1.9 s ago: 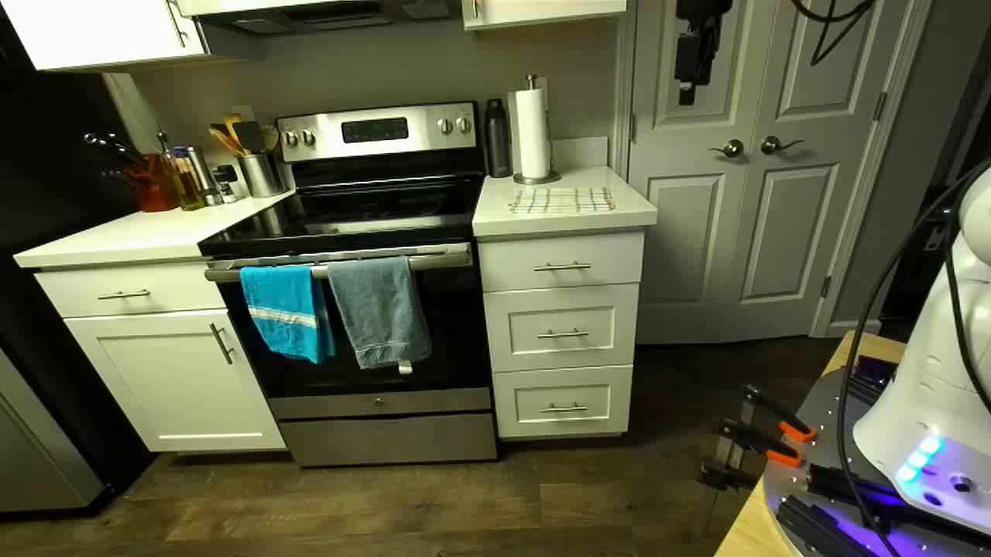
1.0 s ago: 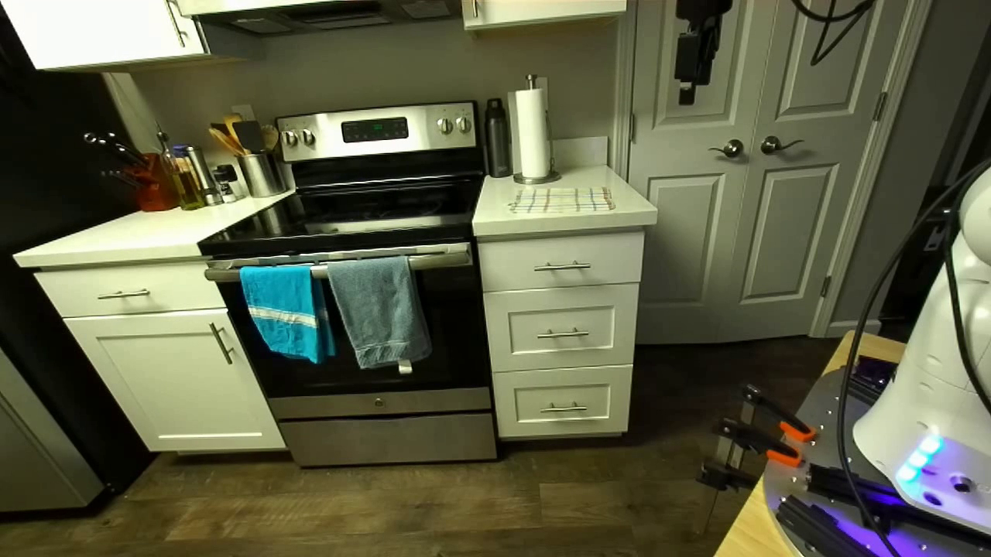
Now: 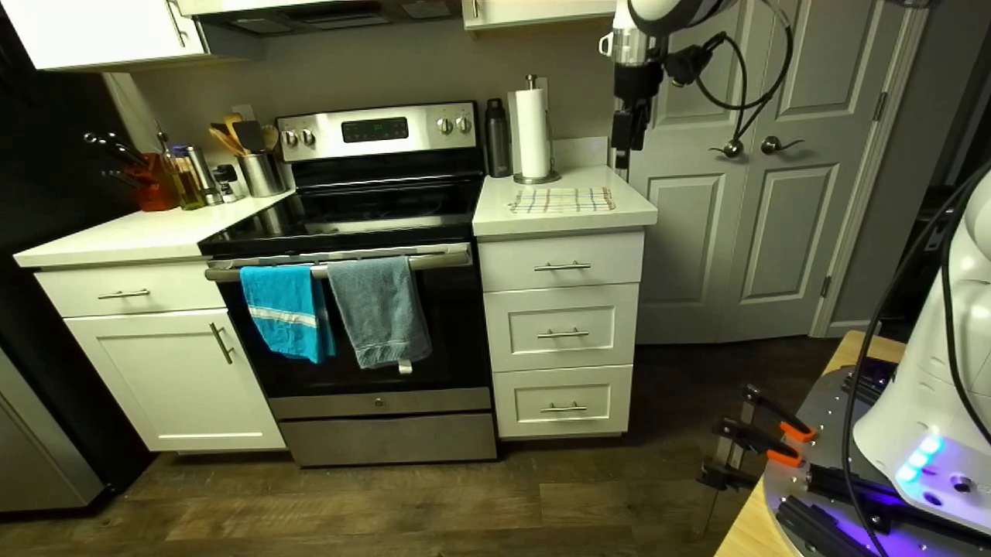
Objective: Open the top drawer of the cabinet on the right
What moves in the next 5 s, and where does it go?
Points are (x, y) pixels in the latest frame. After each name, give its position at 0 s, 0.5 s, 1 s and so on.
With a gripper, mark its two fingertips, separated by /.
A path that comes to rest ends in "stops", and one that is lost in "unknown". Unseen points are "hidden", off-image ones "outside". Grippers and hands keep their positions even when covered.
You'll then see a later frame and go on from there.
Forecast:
gripper: (637, 150)/(623, 167) (613, 198)/(602, 213) (606, 210)/(599, 229) (602, 221)/(598, 242) (601, 220)/(597, 242) (598, 230)/(595, 251) (581, 256)/(578, 277) (571, 268)/(569, 289) (561, 275)/(561, 297) (547, 267)/(551, 291) (543, 263)/(548, 288)

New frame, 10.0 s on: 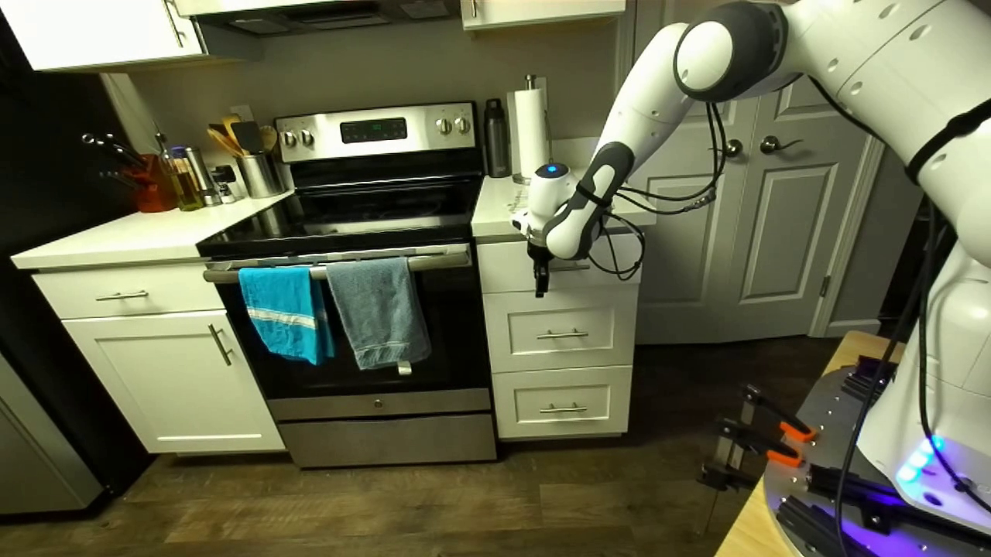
white drawer with metal bar handle: (561, 263) (561, 263) (561, 263) (561, 263) (561, 264) (561, 266) (564, 273) (567, 280) (569, 287) (574, 297) (577, 304)
gripper: (536, 273)/(539, 296) (536, 273)/(539, 296) (537, 270)/(541, 294) (537, 270)/(541, 294) (537, 273)/(541, 297) (537, 276)/(543, 301) (537, 288)/(545, 314) (538, 302)/(548, 328) (539, 313)/(553, 343) (512, 352)/(538, 384) (474, 394)/(503, 431)

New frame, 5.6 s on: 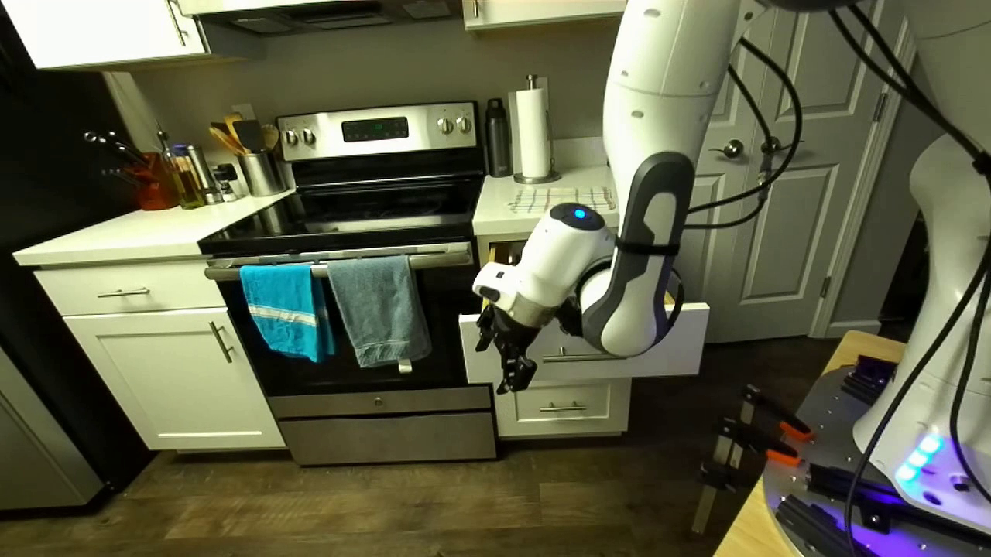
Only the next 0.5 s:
gripper: (481, 353)/(500, 392) (499, 307)/(513, 342)

